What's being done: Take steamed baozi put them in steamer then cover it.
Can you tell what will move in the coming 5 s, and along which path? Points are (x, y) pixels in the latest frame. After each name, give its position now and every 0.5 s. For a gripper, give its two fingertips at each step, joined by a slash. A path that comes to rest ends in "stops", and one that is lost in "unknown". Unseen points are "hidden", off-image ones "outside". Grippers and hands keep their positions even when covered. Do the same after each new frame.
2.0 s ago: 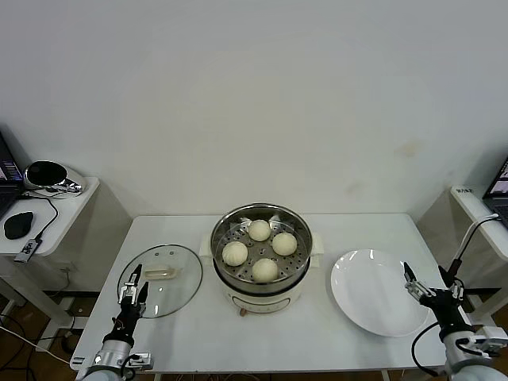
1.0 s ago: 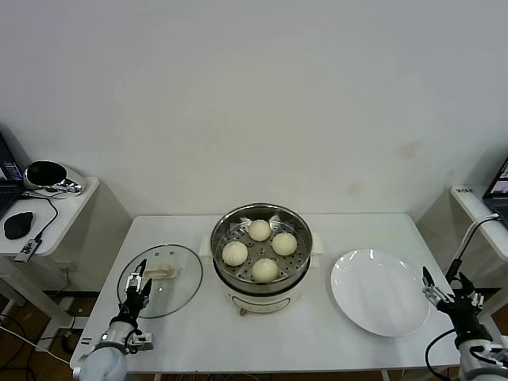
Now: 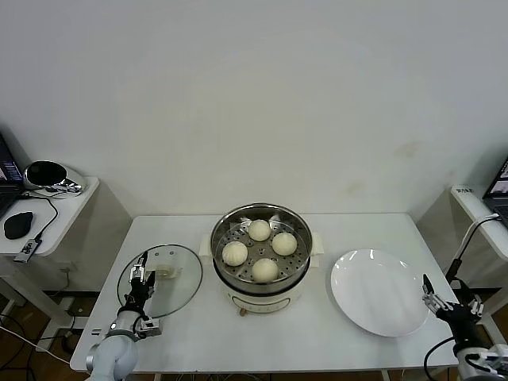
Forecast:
glass lid with cream handle: (160, 281) (160, 281) (160, 281) (159, 281) (156, 281) (154, 281) (138, 273) (125, 250) (164, 229) (199, 233) (235, 236)
robot's left gripper: (146, 249)/(155, 268) (145, 246)/(154, 265) (145, 243)/(155, 261) (147, 242)/(157, 261) (153, 248)/(158, 258) (151, 256)/(152, 257) (133, 246)/(134, 248) (116, 220)/(117, 222) (153, 198)/(155, 200) (219, 188)/(219, 190) (257, 199)/(257, 201)
robot's right gripper: (460, 280)/(425, 273) (454, 282)/(420, 275) (452, 283)/(418, 276) (452, 284)/(418, 277) (455, 287)/(421, 279) (453, 287)/(419, 280) (452, 282)/(419, 274) (452, 282)/(419, 274) (446, 285)/(413, 276) (446, 288)/(413, 279) (446, 291)/(413, 282)

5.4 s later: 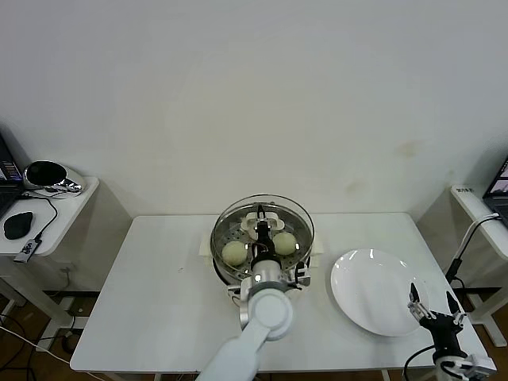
robot's left gripper: (262, 203)/(262, 205) (261, 208)/(261, 210) (262, 210)/(263, 212) (260, 212)/(261, 214) (260, 213)/(261, 216) (263, 204)/(266, 221) (257, 207)/(264, 232) (193, 215)/(217, 236) (151, 265)/(185, 275) (137, 288)/(173, 293) (133, 292)/(170, 296)
robot's right gripper: (446, 291)/(413, 282) (444, 292)/(411, 283) (444, 291)/(411, 283) (444, 291)/(411, 282) (444, 291)/(411, 283) (445, 292)/(412, 283) (449, 292)/(415, 283) (419, 287)/(387, 283) (386, 290)/(355, 290) (382, 299)/(350, 302) (383, 300)/(350, 303)

